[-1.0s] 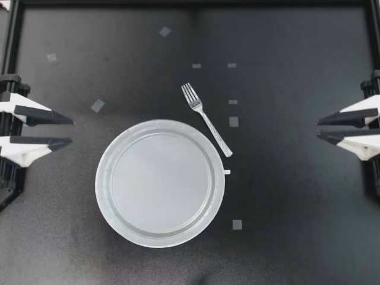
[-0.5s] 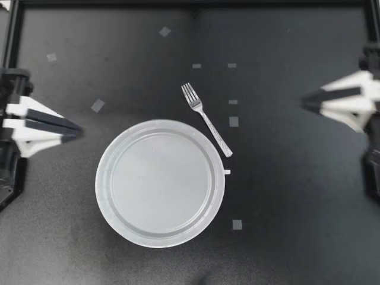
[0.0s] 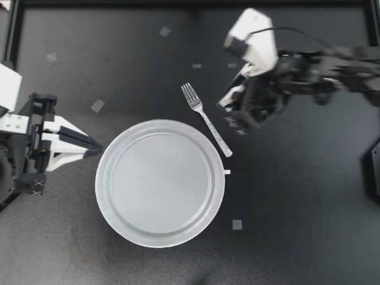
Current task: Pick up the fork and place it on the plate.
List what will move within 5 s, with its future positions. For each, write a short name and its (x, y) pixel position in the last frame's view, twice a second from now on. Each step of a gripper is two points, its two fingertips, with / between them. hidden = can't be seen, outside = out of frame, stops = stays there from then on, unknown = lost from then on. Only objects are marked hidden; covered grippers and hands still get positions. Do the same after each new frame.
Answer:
silver fork: (206, 119) (206, 119) (206, 119) (206, 119) (205, 120) (190, 101) (160, 83) (146, 112) (166, 123) (159, 132) (154, 139)
robot's left gripper: (101, 149)/(101, 150) (93, 160)/(93, 160) (96, 169)/(96, 169) (96, 183)/(96, 183) (96, 197)/(96, 197) (97, 197)/(97, 198) (112, 186)/(112, 186) (140, 135)/(136, 175) (157, 124)/(154, 167) (162, 130)/(159, 166) (165, 143)/(161, 171)
robot's right gripper: (216, 109)/(228, 90) (207, 121)/(222, 105) (197, 124)/(212, 110) (199, 127)/(214, 114) (200, 127)/(215, 114) (207, 115)/(208, 114) (162, 77)/(163, 76) (151, 119)/(151, 118) (169, 131)/(169, 130) (165, 136)/(165, 135) (163, 138)/(163, 137)

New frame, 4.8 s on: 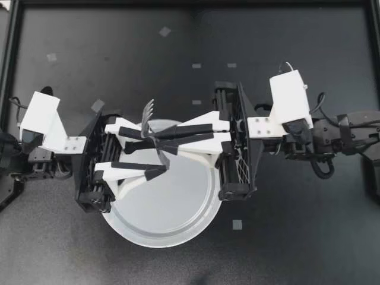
silver fork: (154, 137) (154, 142) (153, 147) (145, 163) (112, 212) (91, 214) (89, 213) (88, 215) (87, 216) stops
robot's left gripper: (165, 141)/(161, 170) (164, 156)/(163, 160) (162, 160)/(162, 163) (146, 188)/(146, 192) (89, 232)/(89, 235) (65, 231)/(65, 233) (65, 230)/(66, 233) (63, 230)/(64, 233) (61, 227)/(64, 236) (59, 221)/(67, 242) (100, 211)/(98, 238)
robot's right gripper: (164, 137)/(164, 136) (163, 138)/(163, 137) (162, 146)/(162, 131) (200, 157)/(198, 103) (222, 157)/(221, 108) (211, 162)/(212, 116) (210, 163)/(211, 118) (210, 163)/(210, 118) (210, 163)/(210, 118) (210, 162)/(210, 118) (212, 164)/(212, 124)

